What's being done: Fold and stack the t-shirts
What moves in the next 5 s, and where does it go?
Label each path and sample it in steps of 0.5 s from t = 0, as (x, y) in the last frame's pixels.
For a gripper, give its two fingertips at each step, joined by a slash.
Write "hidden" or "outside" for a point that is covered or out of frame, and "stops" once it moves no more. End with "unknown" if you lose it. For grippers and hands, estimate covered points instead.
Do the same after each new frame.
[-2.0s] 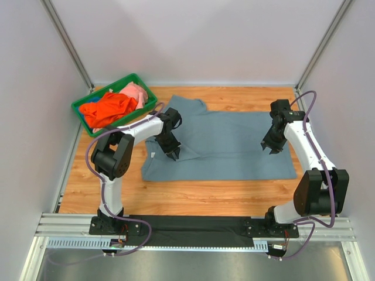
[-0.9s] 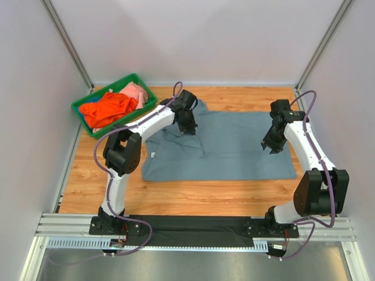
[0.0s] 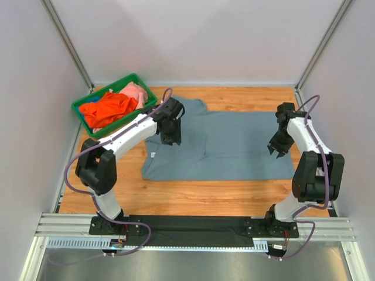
robot's left gripper: (173, 144)/(179, 144) (153, 171)/(158, 171) (145, 184)/(151, 184) (149, 159)/(156, 157) (157, 120)/(164, 117) (159, 129)/(166, 126) (159, 132)/(166, 129) (159, 132)/(165, 129) (159, 136)/(166, 133) (159, 151)/(165, 149) (159, 153)/(165, 151)
robot's right gripper: (272, 154)/(277, 157) (283, 169)/(287, 172) (286, 179)/(290, 182) (279, 143)/(284, 147) (225, 97)/(231, 99) (208, 99)/(212, 102) (204, 106)/(208, 107) (208, 105)/(208, 105) (213, 104)/(213, 104) (208, 92)/(211, 94) (209, 100)/(212, 103)

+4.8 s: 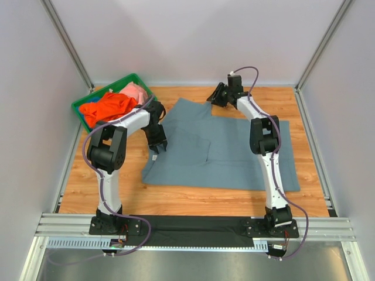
robot's left gripper: (159, 153)/(165, 150) (159, 153)/(165, 151) (159, 154)/(165, 152) (159, 156)/(165, 153) (158, 152)/(165, 149) (149, 137)/(156, 133) (151, 138)/(158, 134) (158, 136)/(165, 132) (160, 133)/(167, 129) (158, 139)/(165, 135) (160, 139)/(166, 135)
robot's right gripper: (209, 100)/(213, 103) (208, 102)/(211, 104) (208, 103)/(209, 104) (211, 101)/(211, 101) (210, 96)/(210, 96) (202, 109)/(202, 109) (212, 143)/(214, 143) (200, 126)/(206, 126) (194, 131)/(199, 131) (192, 134)/(196, 133) (191, 137)/(195, 136)

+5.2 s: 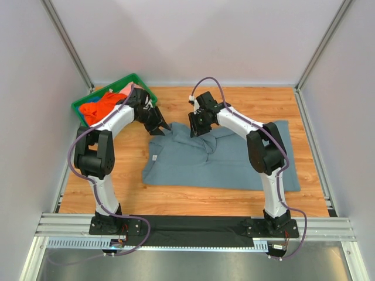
robot's left gripper: (165, 134)/(171, 130) (181, 133)/(187, 127) (181, 133)/(186, 128) (183, 134)/(185, 131) (183, 134)/(186, 129) (183, 131)/(187, 126) (183, 130)/(185, 128) (184, 129)/(184, 129) (181, 118)/(181, 118) (181, 112)/(181, 112) (180, 113)/(181, 112)
robot's right gripper: (192, 136)/(196, 135) (194, 138)/(197, 138) (194, 139)/(197, 138) (194, 139)/(197, 138) (194, 139)/(197, 138) (194, 139)/(197, 138) (194, 139)/(197, 138) (196, 136)/(201, 135) (265, 115)/(270, 119) (279, 116)/(283, 121) (280, 117)/(283, 121)

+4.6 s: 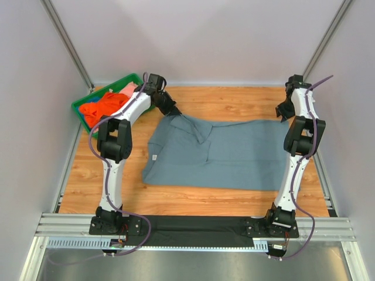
robot's left gripper: (181, 113)/(181, 113) (180, 113)/(182, 111) (177, 115)/(180, 111) (178, 115)/(182, 111) (181, 115)/(183, 113) (180, 120)/(183, 117) (178, 113)/(181, 110) (165, 133)/(170, 130) (163, 140)/(167, 136) (163, 142)/(167, 139) (162, 139)/(166, 136)
robot's right gripper: (280, 118)/(283, 122) (280, 116)/(283, 121) (280, 117)/(283, 122) (280, 119)/(283, 123) (280, 120)/(284, 124) (279, 119)/(283, 123) (250, 101)/(255, 104) (197, 114)/(202, 114) (193, 120)/(198, 121) (190, 125)/(195, 124) (195, 129)/(195, 129)

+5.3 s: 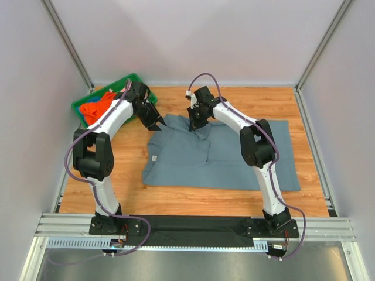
robot's left gripper: (161, 130)/(166, 126) (168, 133)/(172, 127) (172, 132)/(176, 126) (170, 131)/(174, 125) (169, 132)/(173, 126) (172, 129)/(172, 129) (172, 126)/(172, 126) (173, 124)/(173, 124) (173, 124)/(173, 124) (173, 124)/(173, 124) (173, 121)/(173, 121)
robot's right gripper: (191, 130)/(191, 130) (189, 137)/(189, 137) (188, 137)/(188, 137) (188, 137)/(188, 137) (188, 138)/(188, 138) (189, 137)/(191, 136) (238, 101)/(244, 104) (279, 117)/(284, 121) (286, 119)/(290, 123) (287, 119)/(291, 123) (289, 120)/(289, 120)

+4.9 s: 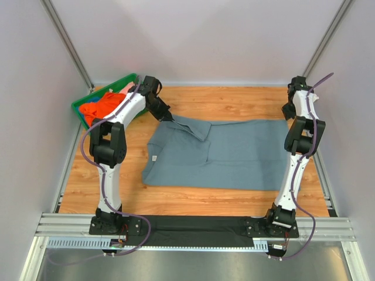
robot's left gripper: (174, 120)/(174, 120) (170, 124)/(170, 124) (168, 126)/(168, 126) (168, 126)/(168, 126) (168, 126)/(168, 126) (168, 126)/(168, 126) (168, 127)/(168, 127) (167, 128)/(167, 128) (167, 128)/(167, 128) (163, 127)/(163, 127) (159, 135)/(159, 135)
robot's right gripper: (289, 120)/(289, 120) (292, 114)/(292, 114) (290, 113)/(293, 115) (287, 121)/(291, 124) (287, 120)/(291, 124) (286, 120)/(290, 124) (286, 122)/(289, 126) (287, 121)/(289, 125) (288, 123)/(288, 123) (288, 120)/(288, 120) (291, 133)/(291, 133)

